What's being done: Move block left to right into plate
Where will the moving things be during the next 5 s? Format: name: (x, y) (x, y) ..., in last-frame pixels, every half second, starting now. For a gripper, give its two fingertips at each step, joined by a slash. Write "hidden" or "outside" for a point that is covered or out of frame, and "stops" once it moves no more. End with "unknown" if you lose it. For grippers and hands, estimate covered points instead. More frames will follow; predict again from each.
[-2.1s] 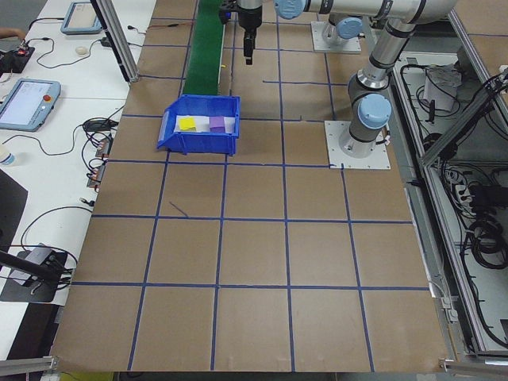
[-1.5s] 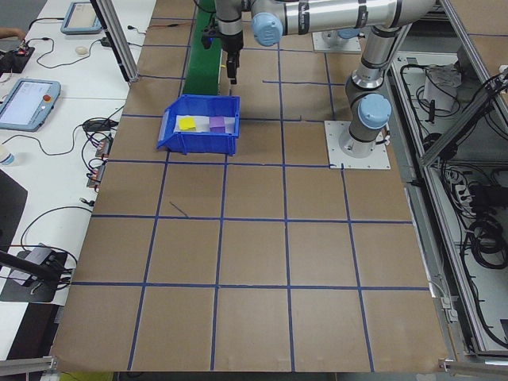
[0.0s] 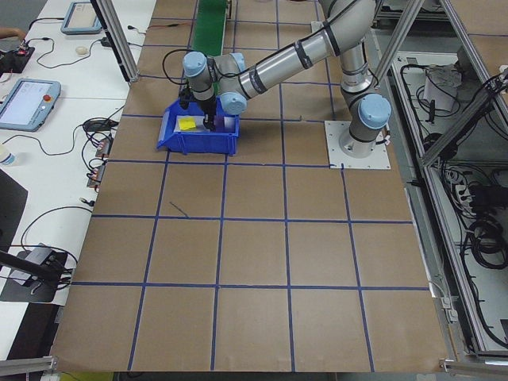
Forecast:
purple block: (217, 124) (207, 103) (198, 81) (197, 78) (199, 80) hidden hidden hidden hidden hidden hidden
yellow block: (187, 125) (187, 125) (187, 125) (187, 125) (187, 125) (187, 125) (187, 125) (187, 124) (185, 122) (185, 119) (193, 94)
right gripper: (209, 129)/(213, 127) (200, 107)/(204, 103) (191, 85)/(194, 79) (191, 83)/(194, 76) (193, 89)/(195, 81) (191, 104)/(192, 96) (189, 119)/(188, 112) (187, 126)/(186, 118) (186, 125)/(185, 117) (185, 123)/(185, 115) (192, 97)/(193, 90)
left gripper: outside outside outside outside outside outside (204, 31)/(209, 26) (204, 33)/(209, 29) (204, 38)/(210, 34) (204, 42)/(211, 38) (204, 46)/(211, 42)

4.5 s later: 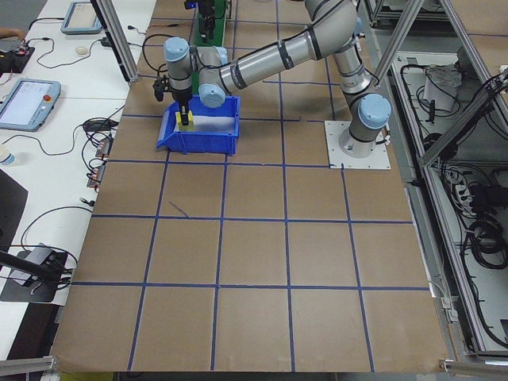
yellow block: (184, 121) (192, 96) (198, 78) (201, 76) (203, 74) (205, 72) (205, 67) (206, 62) (207, 57) (207, 53) (208, 49)
right gripper: (185, 125)/(184, 117) (192, 99)/(192, 91) (200, 79)/(200, 72) (208, 74)/(209, 67) (217, 70)/(218, 62) (227, 66)/(227, 59) (237, 65)/(238, 58) (243, 64)/(243, 58) stops
left gripper: (204, 42)/(211, 38) (204, 45)/(211, 41) (204, 45)/(210, 41) (202, 36)/(207, 31) (200, 28)/(205, 22) (199, 21)/(202, 15) outside outside outside outside outside

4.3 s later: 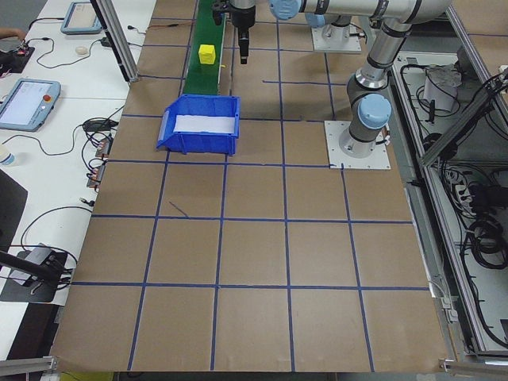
yellow block: (207, 54) (208, 50) (208, 46) (209, 42) (210, 38) (210, 34) (210, 25) (208, 14) (207, 4) hidden hidden
left gripper: outside outside outside outside outside (206, 24)/(214, 21) (206, 19)/(214, 16) (206, 11)/(213, 9) (206, 3)/(212, 1) outside outside

